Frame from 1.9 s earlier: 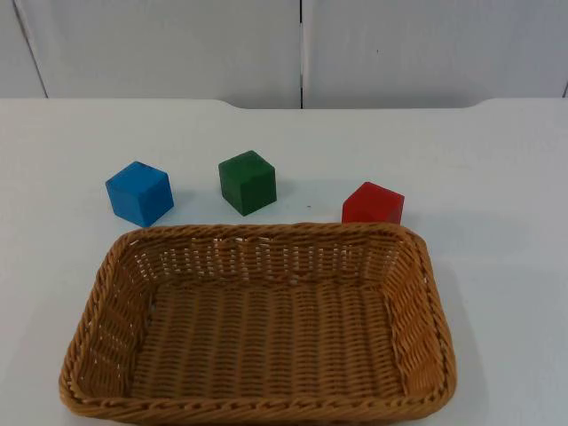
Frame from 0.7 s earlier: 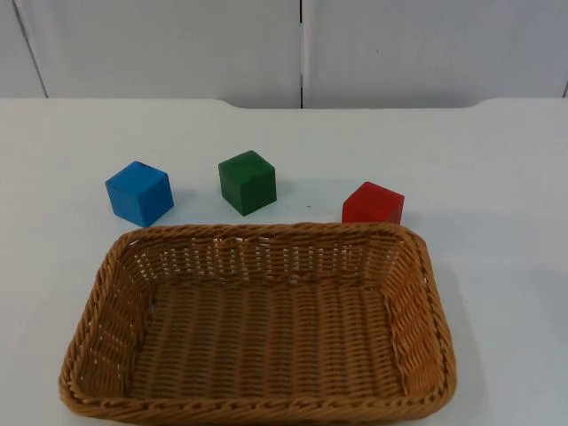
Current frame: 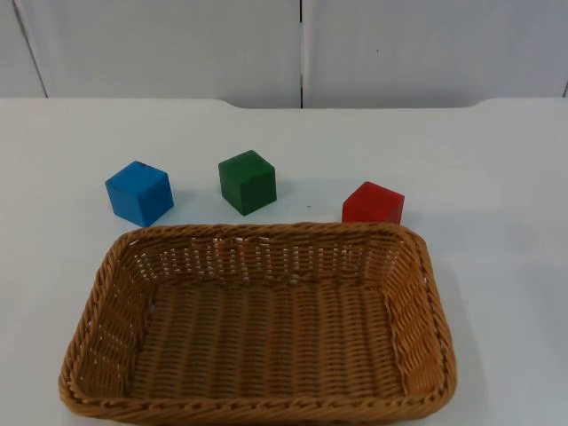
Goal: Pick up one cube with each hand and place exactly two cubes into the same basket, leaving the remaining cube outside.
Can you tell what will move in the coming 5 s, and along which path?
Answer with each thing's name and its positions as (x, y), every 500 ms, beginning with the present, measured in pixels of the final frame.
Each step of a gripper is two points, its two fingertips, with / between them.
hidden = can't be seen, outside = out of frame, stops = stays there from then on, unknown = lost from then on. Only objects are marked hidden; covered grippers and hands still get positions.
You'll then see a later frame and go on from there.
robot's left gripper: outside outside outside outside outside/(31, 49) (3, 56)/(80, 60) (50, 94)/(115, 99) (88, 127)/(143, 135) (94, 147)/(148, 158) (106, 177)/(157, 188) (108, 198)/(157, 209)
robot's right gripper: outside outside outside (550, 24)/outside (373, 59)/(441, 36) (281, 104)/(343, 76) (243, 118)/(302, 90) (223, 143)/(279, 117) (214, 183)/(267, 157) (212, 181)/(265, 155) (215, 194)/(266, 168)

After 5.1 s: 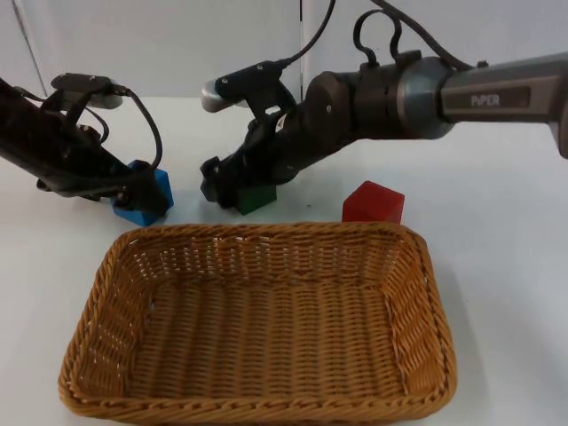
blue cube: (139, 193) (139, 193) (125, 141) (111, 88) (93, 49) (67, 31) (51, 24) (78, 66) (104, 108) (118, 194) (179, 194)
green cube: (248, 182) (248, 182) (260, 118) (273, 54) (280, 16) hidden hidden hidden (366, 134) (358, 218) (367, 235)
robot's left gripper: (108, 198)/(157, 209) (107, 196)/(157, 207) (120, 200)/(148, 205) (111, 122)/(142, 125) (80, 45)/(115, 47) (58, 9)/(95, 9) (21, 49)/(64, 51) (18, 105)/(62, 104) (81, 132)/(122, 134) (94, 214)/(137, 220) (148, 213)/(191, 226)
robot's right gripper: (214, 190)/(264, 165) (219, 189)/(261, 168) (227, 183)/(254, 168) (236, 75)/(267, 61) outside outside outside (319, 58)/(357, 44) (333, 151)/(370, 135) (326, 231)/(360, 209) (336, 247)/(370, 223)

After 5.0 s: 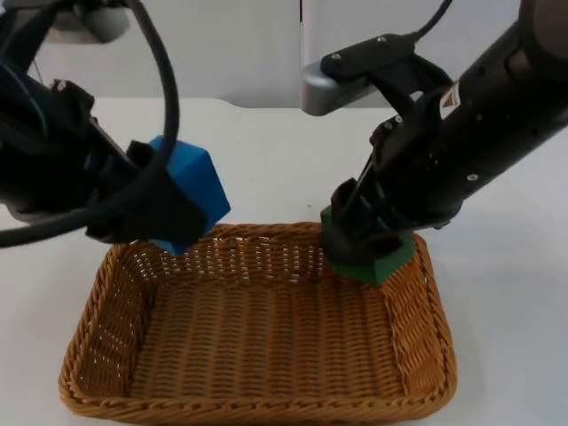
blue cube: (179, 194) (180, 256) (184, 295) (188, 312) (193, 329) (195, 339) stops
green cube: (367, 235) (364, 265) (362, 298) (362, 305) (362, 312) stops
robot's left gripper: (148, 213)/(191, 226) (151, 272)/(192, 286) (165, 308)/(202, 325) (170, 322)/(206, 339) (169, 322)/(208, 339) (168, 317)/(215, 336) (160, 174)/(214, 191) (96, 1)/(163, 16) outside/(87, 1) outside outside
robot's right gripper: (336, 247)/(370, 223) (336, 295)/(367, 270) (329, 302)/(360, 277) (330, 312)/(360, 287) (331, 319)/(361, 294) (325, 292)/(360, 264) (338, 122)/(381, 98) outside outside outside outside

